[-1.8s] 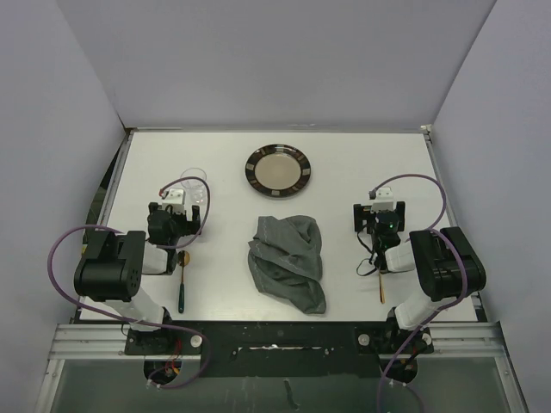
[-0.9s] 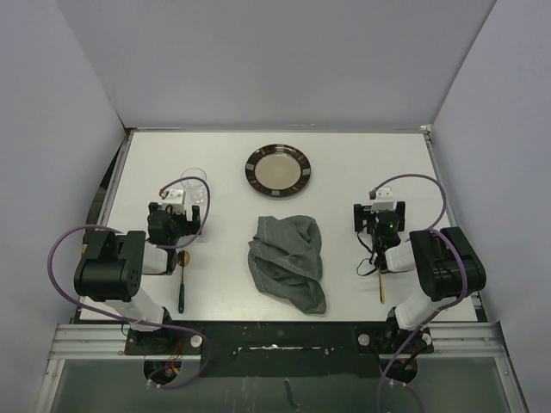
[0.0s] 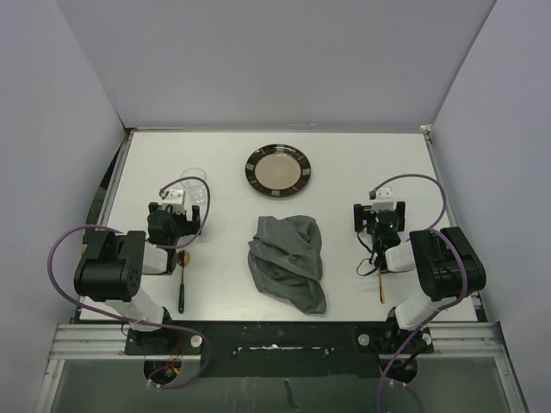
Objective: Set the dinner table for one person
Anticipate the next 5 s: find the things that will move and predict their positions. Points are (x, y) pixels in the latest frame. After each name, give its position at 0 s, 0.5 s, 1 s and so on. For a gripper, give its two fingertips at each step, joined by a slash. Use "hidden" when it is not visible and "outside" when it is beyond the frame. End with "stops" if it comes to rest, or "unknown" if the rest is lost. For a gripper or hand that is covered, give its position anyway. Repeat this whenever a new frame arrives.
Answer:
grey cloth placemat: (288, 261) (288, 261) (288, 261) (288, 261) (288, 261) (288, 261) (288, 261) (288, 261) (288, 259) (294, 249) (300, 240)
robot's left gripper: (170, 213)/(197, 215) (170, 213)/(197, 215) (170, 213)/(197, 215) (170, 213)/(197, 215) (167, 195)/(196, 198) (169, 178)/(196, 176) (200, 218)/(218, 213) (198, 236)/(210, 231) (213, 236)/(214, 236) (271, 257)/(274, 258) (280, 257)/(289, 259)
robot's right gripper: (362, 214)/(392, 212) (351, 175)/(380, 165) (345, 197)/(369, 181) (349, 204)/(373, 188) (350, 204)/(374, 188) (340, 215)/(363, 197) (294, 271)/(300, 241) (293, 281)/(295, 254) (289, 249)/(289, 247) (295, 196)/(296, 194) (327, 175)/(328, 173)

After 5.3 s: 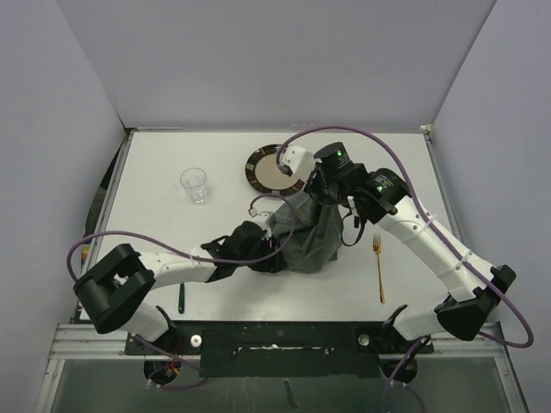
grey cloth placemat: (304, 233) (308, 231) (311, 229) (315, 226) (267, 213) (264, 224) (260, 235) (282, 245) (300, 250) (314, 253) (312, 253)
robot's left gripper: (274, 263)/(286, 265) (285, 262)/(296, 265) (300, 261)/(303, 261) (297, 245)/(298, 246) (249, 177)/(250, 178) (187, 164)/(189, 165) (253, 191)/(254, 192) (276, 239)/(280, 241) (258, 237)/(282, 251) (243, 231)/(270, 236) (227, 231)/(255, 228)
robot's right gripper: (327, 180)/(329, 178) (329, 182)/(330, 179) (331, 183)/(332, 180) (332, 176)/(333, 174) (318, 143)/(320, 141) (254, 146)/(255, 144) (267, 178)/(268, 176) (316, 206)/(316, 203) (363, 204)/(367, 198) (356, 205)/(367, 191) (351, 203)/(361, 190)

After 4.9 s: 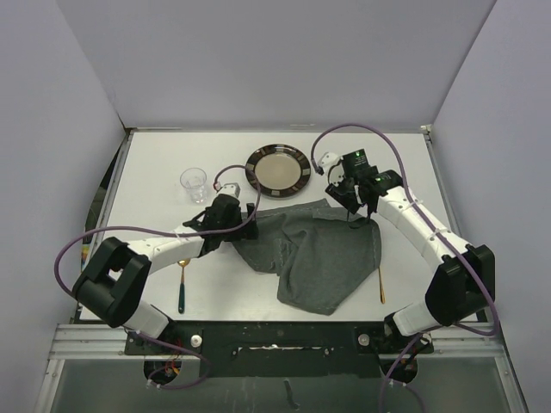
grey cloth placemat: (313, 253) (312, 253) (312, 253) (312, 253) (311, 252) (296, 232) (283, 195) (279, 156) (287, 208) (307, 254) (312, 265)
robot's left gripper: (229, 231)/(257, 229) (215, 242)/(242, 236) (226, 222)/(252, 216) (227, 221)/(251, 217) (240, 222)/(240, 222) (226, 156)/(227, 156) (211, 145)/(212, 145) (194, 102)/(195, 102) (203, 174)/(204, 175) (190, 219)/(194, 220) (214, 230)/(216, 230)
robot's right gripper: (351, 203)/(361, 190) (350, 205)/(359, 192) (331, 223)/(338, 211) (323, 224)/(328, 212) (325, 213)/(326, 212) (350, 166)/(351, 164) (370, 118)/(372, 116) (403, 95)/(405, 93) (399, 208)/(400, 206) (388, 270)/(390, 252) (369, 241)/(370, 236)

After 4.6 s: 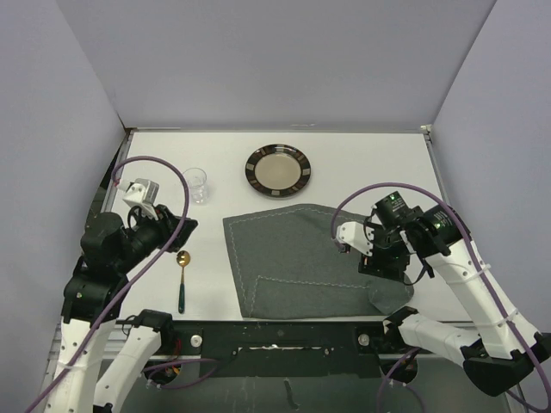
grey cloth placemat: (312, 265) (312, 265) (309, 262) (305, 259) (301, 255) (298, 254) (295, 253) (295, 253) (295, 252) (293, 244) (298, 244)
robot's left gripper: (193, 218)/(197, 219) (222, 227)/(224, 227) (244, 238)/(246, 238) (240, 246)/(242, 246) (235, 228)/(236, 228) (226, 222)/(227, 221) (226, 221)/(227, 220) (225, 220)/(227, 220) (225, 221)/(226, 221) (219, 222)/(220, 222) (218, 218)/(219, 217)
robot's right gripper: (383, 274)/(385, 250) (360, 237)/(362, 232) (343, 220)/(344, 218) (341, 220)/(342, 219) (336, 211)/(337, 210) (336, 176)/(337, 174) (339, 209)/(340, 208) (344, 212)/(345, 211) (340, 224)/(341, 223) (344, 199)/(345, 198) (364, 200)/(365, 198)

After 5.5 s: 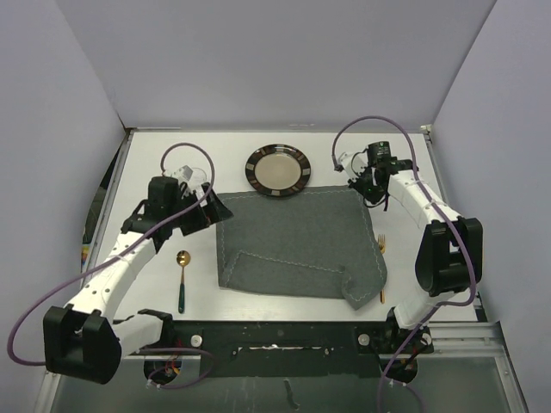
grey cloth placemat: (298, 244) (298, 244) (298, 244) (298, 244) (298, 244) (298, 244) (298, 244) (299, 244) (301, 245) (299, 255) (290, 264)
robot's left gripper: (209, 224)/(232, 214) (229, 256)/(250, 244) (219, 255)/(243, 245) (229, 259)/(250, 252) (238, 263)/(254, 258) (246, 257)/(258, 256) (245, 271)/(258, 270) (253, 262)/(254, 262) (266, 280)/(266, 280) (254, 296)/(254, 296) (230, 310)/(245, 311)
robot's right gripper: (367, 199)/(368, 198) (367, 203)/(368, 202) (367, 204)/(368, 202) (368, 206)/(369, 205) (369, 206)/(370, 205) (368, 209)/(369, 208) (367, 211)/(368, 209) (365, 213)/(366, 211) (363, 217)/(364, 215) (347, 225)/(348, 223) (327, 201)/(328, 199)

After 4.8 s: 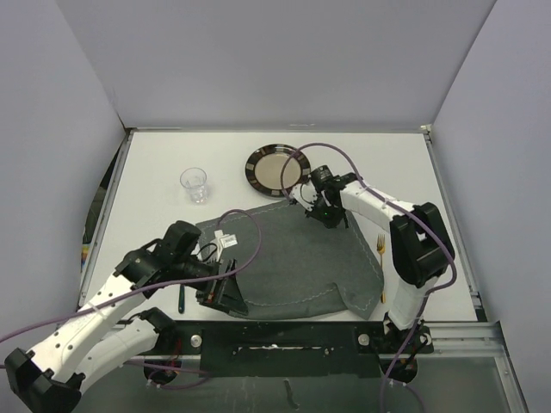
dark-rimmed beige plate: (278, 170) (278, 170) (278, 170) (278, 170) (278, 170) (276, 173) (279, 178) (318, 176) (350, 179) (374, 185) (388, 189)
robot's left gripper: (234, 311)/(248, 311) (232, 290)/(252, 291) (242, 267)/(264, 266) (247, 266)/(270, 264) (250, 264)/(272, 261) (248, 269)/(271, 267) (251, 269)/(273, 266) (253, 271)/(275, 268) (256, 266)/(278, 264) (256, 247)/(279, 245) (259, 245)/(281, 244)
robot's right gripper: (330, 225)/(331, 224) (340, 139)/(353, 133) (311, 165)/(322, 163) (307, 161)/(318, 159) (302, 167)/(311, 165) (299, 173)/(303, 172) (305, 180)/(306, 180) (347, 179)/(348, 180) (378, 187)/(379, 188) (406, 189)/(408, 189) (419, 199)/(422, 200)

